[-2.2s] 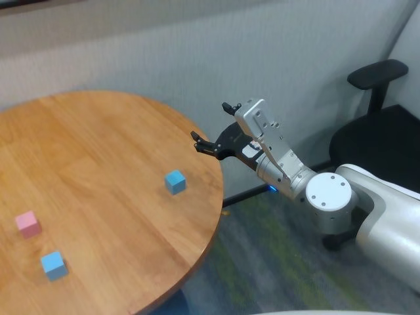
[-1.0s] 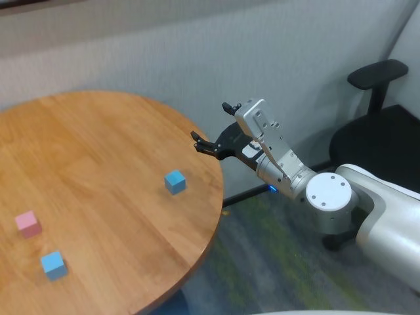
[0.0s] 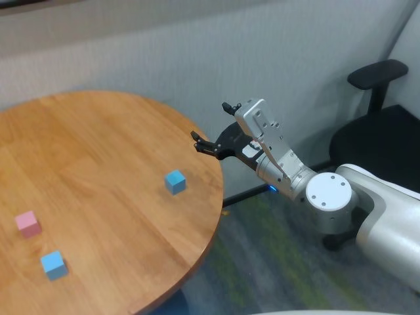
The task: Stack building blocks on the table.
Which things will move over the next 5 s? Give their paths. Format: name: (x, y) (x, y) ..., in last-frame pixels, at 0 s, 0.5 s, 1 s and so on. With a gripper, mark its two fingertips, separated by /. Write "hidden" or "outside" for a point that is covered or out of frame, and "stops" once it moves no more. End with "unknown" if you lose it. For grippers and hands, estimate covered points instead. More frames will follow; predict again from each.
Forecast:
left gripper: outside (0, 207)/(13, 238) (5, 220)/(31, 252) (16, 235)/(54, 267) (32, 237)/(67, 268) (42, 238)/(77, 267) (48, 236)/(82, 263) (44, 233)/(78, 259) (44, 237)/(77, 262) (43, 240)/(77, 265) (42, 242)/(75, 267)

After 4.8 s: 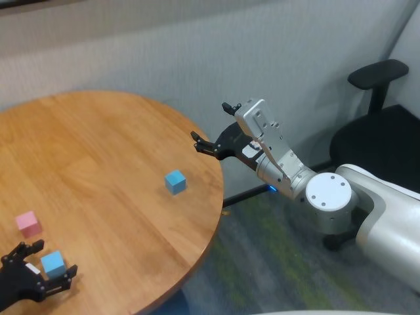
blue cube: (54, 266) (54, 266) (54, 266) (50, 265) (44, 262) (37, 243) (35, 206) (47, 180) (59, 181) (66, 184) (75, 187)
left gripper: (43, 242)/(76, 267) (41, 242)/(73, 266) (40, 243)/(73, 267) (44, 245)/(69, 263) (43, 245)/(62, 258) (38, 229)/(56, 239) (36, 192)/(55, 201) (46, 168)/(66, 176) (58, 169)/(77, 177) (65, 173)/(84, 180) (73, 176)/(93, 183)

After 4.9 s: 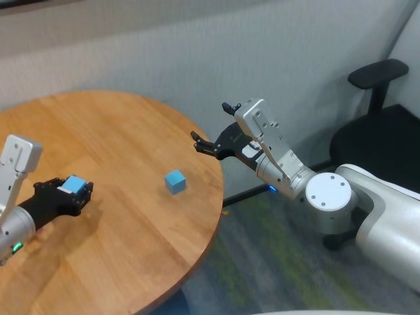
blue cube: (74, 188) (78, 182) (81, 174) (84, 171) (86, 175) (85, 177) stops
left gripper: (73, 177)/(92, 184) (76, 172)/(95, 179) (79, 163)/(98, 170) (81, 161)/(100, 167) (82, 165)/(101, 171) (78, 165)/(99, 171) (65, 157)/(95, 167) (48, 152)/(86, 166) (14, 158)/(55, 174) (1, 168)/(15, 186) (0, 174)/(1, 193)

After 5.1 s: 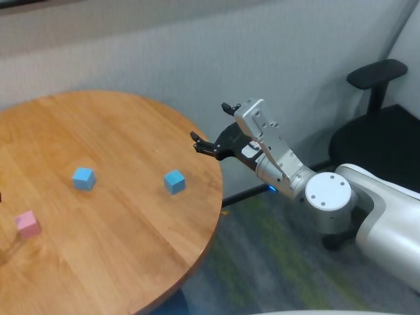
right gripper: (192, 133)/(223, 104) (180, 144)/(215, 121) (169, 155)/(206, 137) (167, 163)/(202, 144) (164, 170)/(199, 150) (159, 178)/(193, 156) (153, 180)/(186, 158) (151, 183)/(184, 162) (152, 183)/(185, 162) (151, 185)/(184, 164) (152, 185)/(183, 166)

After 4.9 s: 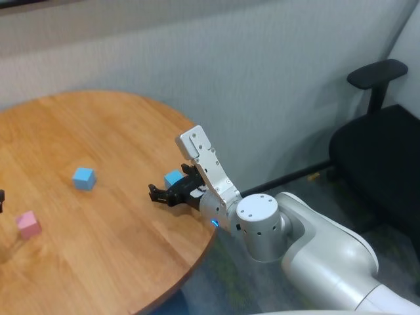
blue cube: (175, 182) (175, 182) (175, 182) (166, 167) (152, 148) (122, 149) (98, 160) (97, 164) (90, 166) (85, 167) (85, 169)
right gripper: (150, 186)/(183, 165) (157, 182)/(182, 168) (164, 182)/(180, 172) (154, 168)/(171, 156) (138, 150)/(156, 137) (108, 152)/(125, 138) (85, 163)/(102, 149) (84, 168)/(100, 153) (77, 170)/(93, 155) (72, 171)/(88, 156) (71, 172)/(88, 158)

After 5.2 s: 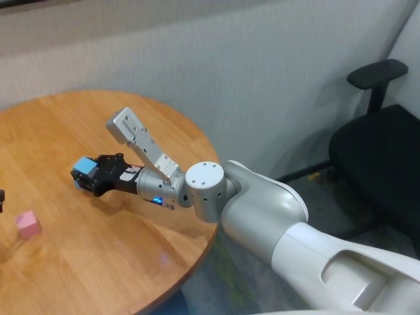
blue cube: (85, 169) (86, 167) (83, 165) (76, 163) (75, 167) (80, 167) stops
right gripper: (72, 173)/(89, 159) (73, 170)/(89, 156) (70, 169)/(87, 154) (63, 167)/(79, 152) (62, 170)/(78, 156) (67, 170)/(83, 156) (69, 170)/(84, 156) (69, 170)/(85, 156) (64, 172)/(84, 153) (73, 161)/(98, 138) (93, 140)/(123, 115)

